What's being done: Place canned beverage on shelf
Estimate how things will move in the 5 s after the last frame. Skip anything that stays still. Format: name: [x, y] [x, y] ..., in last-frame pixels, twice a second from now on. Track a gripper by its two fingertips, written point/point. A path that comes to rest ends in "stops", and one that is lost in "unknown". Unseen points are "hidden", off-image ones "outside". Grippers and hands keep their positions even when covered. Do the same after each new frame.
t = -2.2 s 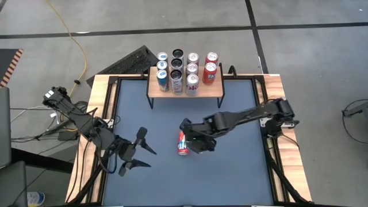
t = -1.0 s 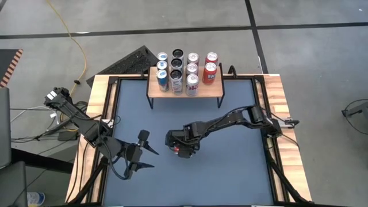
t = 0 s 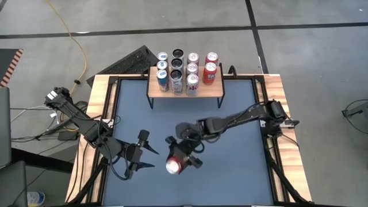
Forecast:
red soda can: [175, 164] [183, 150] [187, 145] stops
robot's left gripper: [159, 154]/[155, 166] [163, 156]/[159, 167] [165, 152]/[162, 163] [166, 150]/[163, 161] [167, 145]/[165, 156] [166, 144]/[165, 155] [173, 143]/[173, 153] [182, 138]/[182, 147] [182, 134]/[184, 143] [185, 151]/[184, 161] [186, 141]/[183, 151]
robot's right gripper: [176, 168]/[167, 159] [185, 160]/[177, 149] [187, 151]/[184, 140] [186, 150]/[184, 139] [185, 152]/[182, 139] [181, 153]/[178, 140] [191, 154]/[187, 140] [217, 162]/[213, 147] [213, 170]/[211, 156] [208, 172]/[207, 158] [204, 173]/[204, 160]

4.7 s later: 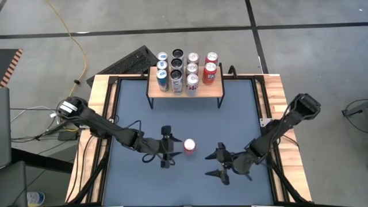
red soda can: [190, 146] [190, 146] [190, 146] [187, 142] [185, 138] [183, 135] [178, 133] [173, 133] stops
robot's left gripper: [182, 142]/[182, 152] [189, 137]/[184, 149] [195, 139]/[188, 150] [193, 140]/[188, 151] [189, 131]/[192, 142] [180, 124]/[189, 130] [172, 125]/[181, 131] [163, 121]/[173, 126] [167, 124]/[176, 131] [169, 124]/[179, 131] [170, 124]/[179, 131]
robot's right gripper: [206, 172]/[205, 159] [204, 174]/[205, 161] [205, 173]/[206, 161] [206, 174]/[207, 162] [205, 172]/[208, 160] [205, 171]/[208, 160] [204, 170]/[207, 158] [204, 170]/[207, 158] [204, 169]/[207, 157] [202, 165]/[205, 154] [202, 166]/[206, 154]

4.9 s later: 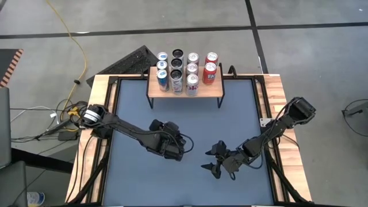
red soda can: [174, 133] hidden hidden [175, 134] [175, 134] [177, 135] [179, 137] [189, 147] [193, 144] [196, 143] [189, 152]
robot's left gripper: [170, 123]/[179, 130] [171, 124]/[180, 132] [172, 122]/[181, 132] [172, 136]/[174, 150] [172, 124]/[173, 138] [171, 125]/[172, 138] [175, 131]/[176, 144] [178, 133]/[179, 146] [194, 133]/[189, 146] [204, 137]/[195, 147] [192, 143]/[185, 154]
robot's right gripper: [202, 166]/[205, 154] [202, 166]/[205, 154] [202, 165]/[205, 154] [202, 165]/[206, 154] [202, 165]/[205, 154] [201, 164]/[205, 152] [201, 164]/[205, 153] [200, 163]/[204, 152] [204, 170]/[206, 159] [207, 174]/[210, 162] [208, 174]/[211, 162]

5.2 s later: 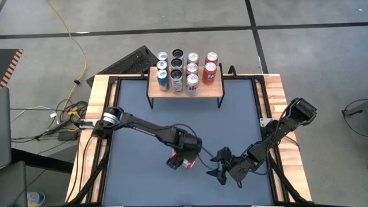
red soda can: [183, 159] [179, 164] [179, 166] [183, 162] [189, 141] [183, 132] [192, 143] [192, 145] [193, 145] [197, 147] [207, 153]
robot's left gripper: [190, 151]/[182, 162] [184, 160]/[177, 171] [188, 162]/[182, 173] [192, 157]/[189, 168] [194, 137]/[196, 150] [186, 125]/[191, 135] [195, 135]/[200, 146] [195, 138]/[200, 149] [195, 139]/[200, 150] [196, 141]/[201, 152] [195, 144]/[199, 156]
robot's right gripper: [207, 172]/[210, 161] [207, 171]/[210, 160] [206, 171]/[210, 159] [206, 171]/[210, 160] [210, 173]/[213, 161] [205, 163]/[210, 151] [205, 163]/[209, 150] [205, 163]/[209, 150] [205, 163]/[209, 150] [205, 163]/[209, 150] [205, 157]/[210, 145]

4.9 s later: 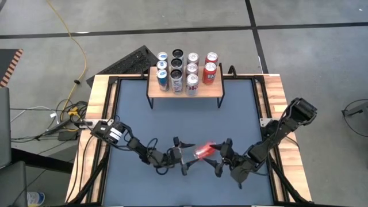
red soda can: [205, 151] [211, 160] [213, 166] hidden hidden hidden hidden [214, 128] [213, 131] [212, 134] [210, 138]
robot's left gripper: [196, 144]/[200, 158] [199, 152]/[200, 165] [197, 150]/[199, 163] [196, 150]/[198, 164] [196, 151]/[198, 164] [196, 151]/[198, 164] [192, 151]/[194, 166] [179, 145]/[182, 159] [177, 148]/[180, 161] stops
robot's right gripper: [204, 159]/[210, 147] [216, 162]/[219, 150] [215, 172]/[214, 158] [219, 175]/[217, 161] [214, 174]/[213, 161] [212, 172]/[212, 160] [219, 163]/[217, 153] [220, 133]/[212, 128] [205, 126]/[196, 129] [212, 131]/[203, 132] [214, 140]/[203, 136]

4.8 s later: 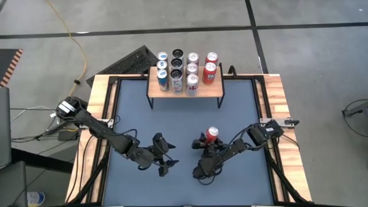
red soda can: [211, 136] [208, 141] [206, 144] [206, 145] [206, 145] hidden hidden hidden hidden hidden hidden
robot's left gripper: [176, 147]/[179, 160] [176, 147]/[178, 160] [175, 147]/[178, 160] [175, 147]/[178, 160] [176, 153]/[178, 166] [177, 158]/[177, 172] [176, 158]/[176, 172] [176, 158]/[176, 171] [176, 157]/[176, 171] stops
robot's right gripper: [213, 135]/[203, 133] [215, 141]/[202, 136] [209, 151]/[196, 145] [197, 160]/[191, 147] [197, 158]/[201, 140] [202, 148]/[212, 136] [201, 146]/[211, 136] [201, 147]/[209, 138] [205, 150]/[207, 140] [209, 151]/[206, 141] [217, 147]/[210, 140]

